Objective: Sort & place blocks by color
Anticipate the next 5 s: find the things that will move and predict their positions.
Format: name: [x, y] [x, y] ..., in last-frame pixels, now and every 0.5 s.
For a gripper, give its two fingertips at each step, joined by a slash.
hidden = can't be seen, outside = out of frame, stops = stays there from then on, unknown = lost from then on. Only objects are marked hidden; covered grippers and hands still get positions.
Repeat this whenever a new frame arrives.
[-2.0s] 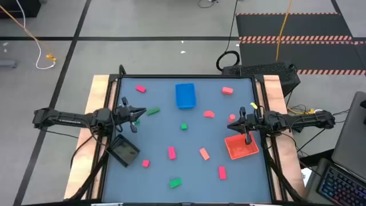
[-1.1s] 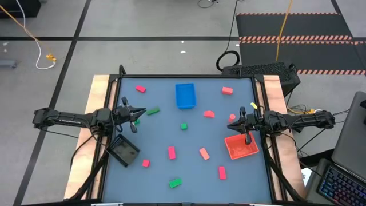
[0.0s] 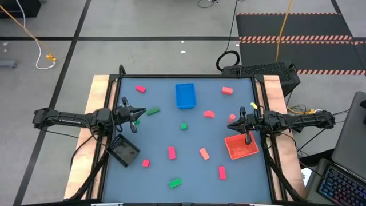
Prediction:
robot's left gripper: [147, 109]/[147, 111] [146, 108]/[146, 109] [145, 107]/[145, 108] [146, 104]/[149, 112] [151, 102]/[155, 110] [148, 102]/[153, 108] [149, 108]/[153, 115] [150, 108]/[154, 115] stops
robot's right gripper: [227, 128]/[227, 127] [227, 128]/[227, 127] [228, 123]/[228, 123] [232, 111]/[232, 108] [231, 114]/[233, 105] [229, 116]/[231, 107] stops

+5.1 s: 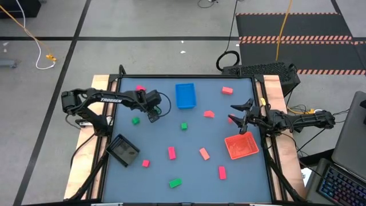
long green block: [153, 111] [153, 111] [157, 107] [168, 98] [179, 90] [188, 87] [187, 91] [185, 100] stops
robot's left gripper: [151, 105]/[155, 113] [150, 108]/[154, 113] [155, 107]/[157, 110] [165, 95]/[167, 98] [179, 89]/[181, 92] [189, 87]/[191, 90] [185, 88]/[188, 91] [184, 89]/[188, 94] [186, 96]/[189, 104] [191, 120]/[192, 128] [188, 115]/[189, 122]

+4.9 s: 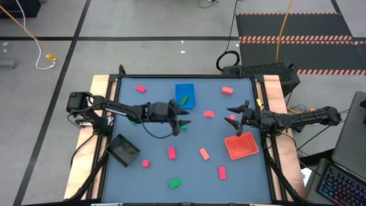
small green block: [136, 121] hidden hidden hidden hidden hidden hidden hidden hidden hidden [159, 103]
robot's left gripper: [189, 114]/[191, 122] [184, 117]/[185, 125] [171, 117]/[172, 124] [157, 110]/[162, 115] [140, 112]/[146, 117] [131, 117]/[136, 123] [131, 118]/[136, 124] [133, 118]/[138, 123] [135, 117]/[140, 122] [138, 119]/[141, 121] [161, 100]/[164, 103]
robot's right gripper: [225, 117]/[228, 109] [220, 118]/[223, 109] [210, 117]/[213, 108] [196, 112]/[200, 103] [194, 106]/[197, 98] [198, 107]/[201, 98] stops

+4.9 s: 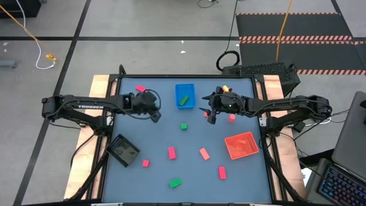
small green block: [155, 106] [174, 93] [180, 95] [184, 101] [189, 104] stops
green cube: [184, 126] [184, 126] [184, 126] [184, 126] [184, 126] [184, 126] [184, 126] [185, 125] [188, 120] [187, 112] [186, 104]
robot's left gripper: [157, 105]/[160, 108] [175, 91]/[177, 94] [180, 93]/[183, 96] [180, 91]/[186, 98] [183, 104]/[186, 115] [184, 119]/[186, 130] [184, 121]/[186, 132] [184, 124]/[185, 130] [187, 121]/[188, 125] [185, 96]/[188, 100] [183, 96]/[186, 99]
robot's right gripper: [199, 107]/[202, 98] [200, 107]/[202, 98] [205, 103]/[209, 94] stops

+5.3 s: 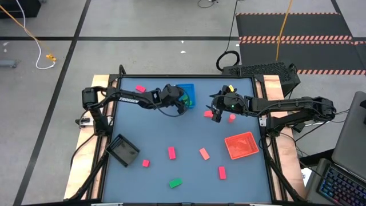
red half-round block: [209, 114] [209, 114] [209, 114] [209, 114] [209, 114] [206, 112] [201, 110] [196, 113] [195, 110] stops
robot's left gripper: [183, 95]/[187, 100] [189, 98]/[192, 105] [194, 96]/[194, 105] [192, 100]/[193, 108] [191, 100]/[192, 108] [189, 99]/[190, 107] [187, 101]/[188, 110] [192, 105]/[193, 115] [193, 106]/[193, 116] stops
robot's right gripper: [206, 105]/[210, 96] [208, 108]/[210, 99] [207, 112]/[209, 105] [206, 116]/[207, 109] [207, 116]/[208, 110] [207, 115]/[208, 111] [201, 111]/[202, 107] [197, 114]/[197, 109] stops

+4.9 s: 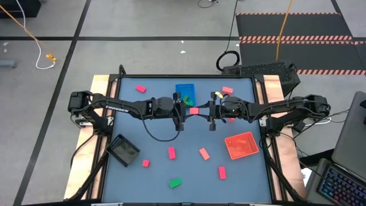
red half-round block: [194, 111] [194, 109] [175, 121] [156, 134] hidden hidden [124, 155] hidden hidden hidden [124, 155]
robot's left gripper: [193, 107]/[194, 114] [193, 107]/[194, 112] [184, 109]/[185, 114] [156, 132]/[157, 136] [131, 146]/[132, 151] [125, 145]/[129, 153] [138, 146]/[142, 158] [150, 159]/[149, 169] [147, 158]/[145, 169] [146, 158]/[145, 168] [153, 153]/[153, 158]
robot's right gripper: [195, 113]/[196, 108] [196, 110]/[197, 103] [198, 110]/[200, 102] [202, 105]/[204, 96] stops

